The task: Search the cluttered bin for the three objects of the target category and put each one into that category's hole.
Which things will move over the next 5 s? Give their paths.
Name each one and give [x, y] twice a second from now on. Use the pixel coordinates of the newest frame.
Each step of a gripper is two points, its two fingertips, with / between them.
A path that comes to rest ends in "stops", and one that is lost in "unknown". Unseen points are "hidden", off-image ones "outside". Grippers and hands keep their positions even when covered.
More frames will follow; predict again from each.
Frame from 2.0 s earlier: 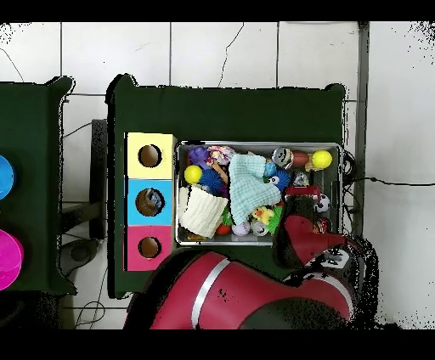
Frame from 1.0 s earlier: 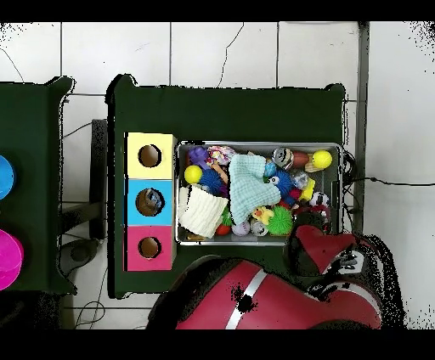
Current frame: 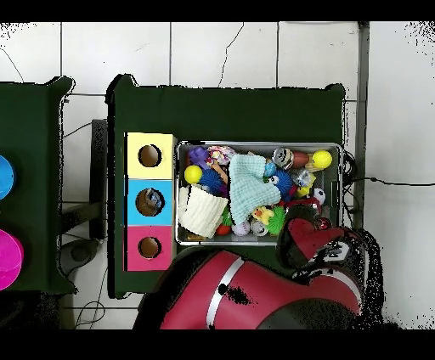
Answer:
yellow block: [306, 185] [306, 184] [305, 184] [306, 183] [308, 183] [311, 182] stops
robot gripper: [296, 188]/[314, 188] [294, 188]/[312, 187] [292, 188]/[311, 185] [292, 188]/[311, 185] [293, 187]/[312, 184] [295, 185]/[313, 183] [295, 183]/[313, 180] stops

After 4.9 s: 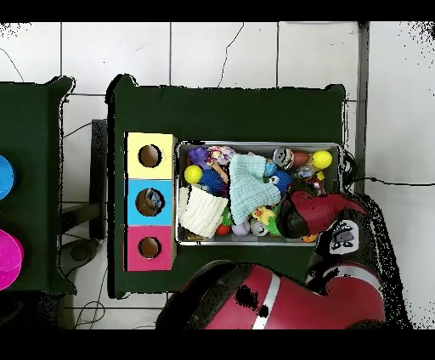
robot gripper: [296, 179]/[316, 177] [295, 184]/[314, 185] [293, 187]/[313, 190] [291, 189]/[310, 194] [286, 185]/[305, 192] [283, 177]/[302, 185] [289, 172]/[308, 180] [291, 175]/[309, 183] [292, 175]/[310, 183] [294, 174]/[310, 181] [297, 173]/[309, 179]

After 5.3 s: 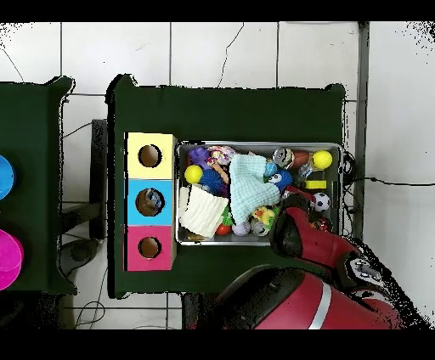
crushed silver can: [304, 171] [305, 169] [315, 161] [327, 164] [306, 216] [283, 230] [251, 210] [217, 203] [192, 202] [177, 211] [166, 220]
robot gripper: [298, 173]/[309, 178] [298, 171]/[309, 176] [308, 165]/[319, 169] [319, 167]/[330, 172] [300, 217]/[311, 222] [277, 229]/[288, 235] [245, 210]/[255, 216] [211, 202]/[221, 209] [186, 201]/[195, 209] [171, 209]/[180, 217] [160, 217]/[169, 226]

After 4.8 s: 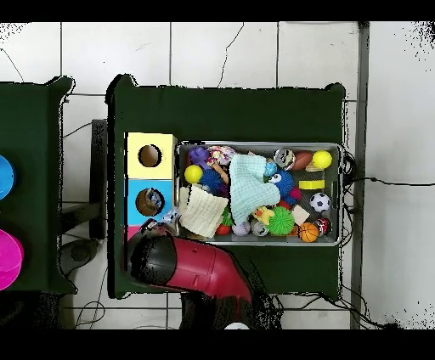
crushed silver can: [169, 219] [161, 221] [156, 219] [154, 212] [156, 206] [155, 205] [154, 202] stops
robot gripper: [163, 216]/[172, 225] [155, 219]/[164, 228] [150, 216]/[159, 225] [147, 211]/[157, 219] [148, 206]/[158, 213] [147, 204]/[159, 212] [144, 199]/[161, 209] [143, 199]/[161, 209] [140, 201]/[159, 210] [139, 197]/[159, 207] [155, 191]/[175, 201]

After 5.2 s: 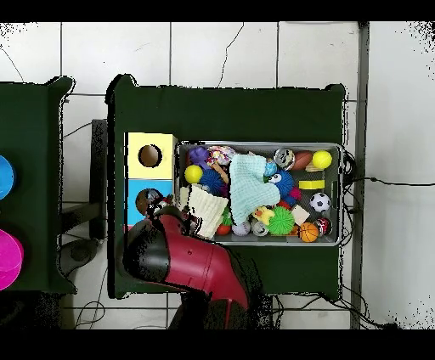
light blue cloth: [251, 188] [251, 188] [251, 187] [256, 184] [260, 181] [258, 179] [257, 175] [273, 176] [304, 187] [331, 204] [330, 209]
robot gripper: [165, 188]/[186, 199] [200, 188]/[219, 197] [229, 190]/[247, 199] [241, 189]/[259, 196] [253, 187]/[264, 191] [255, 184]/[261, 187] [256, 180]/[262, 183] [275, 183]/[281, 186] [308, 196]/[313, 200] [332, 212]/[337, 215] [329, 213]/[334, 216]

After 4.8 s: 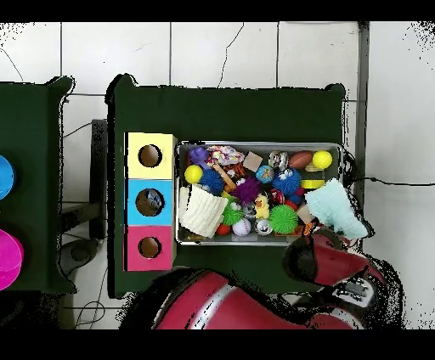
light blue cloth: [335, 209] [324, 210] [322, 213] [313, 203] [303, 196] [298, 192] [297, 190] [298, 189] [298, 196] stops
yellow block: [313, 184] [313, 184] [313, 183] [310, 178] stops
blue spiky ball with eyes: [287, 181] [287, 181] [287, 181] [279, 177] [278, 173] stops
green spiky ball: [283, 219] [282, 219] [280, 218] [267, 216] [264, 215] stops
robot gripper: [334, 214]/[339, 217] [324, 213]/[329, 216] [320, 216]/[325, 220] [309, 205]/[314, 209] [300, 195]/[305, 199] [295, 192]/[301, 195] [290, 192]/[301, 196] [285, 194]/[303, 201] [289, 202]/[308, 209] [291, 206]/[310, 215] [280, 206]/[299, 216]

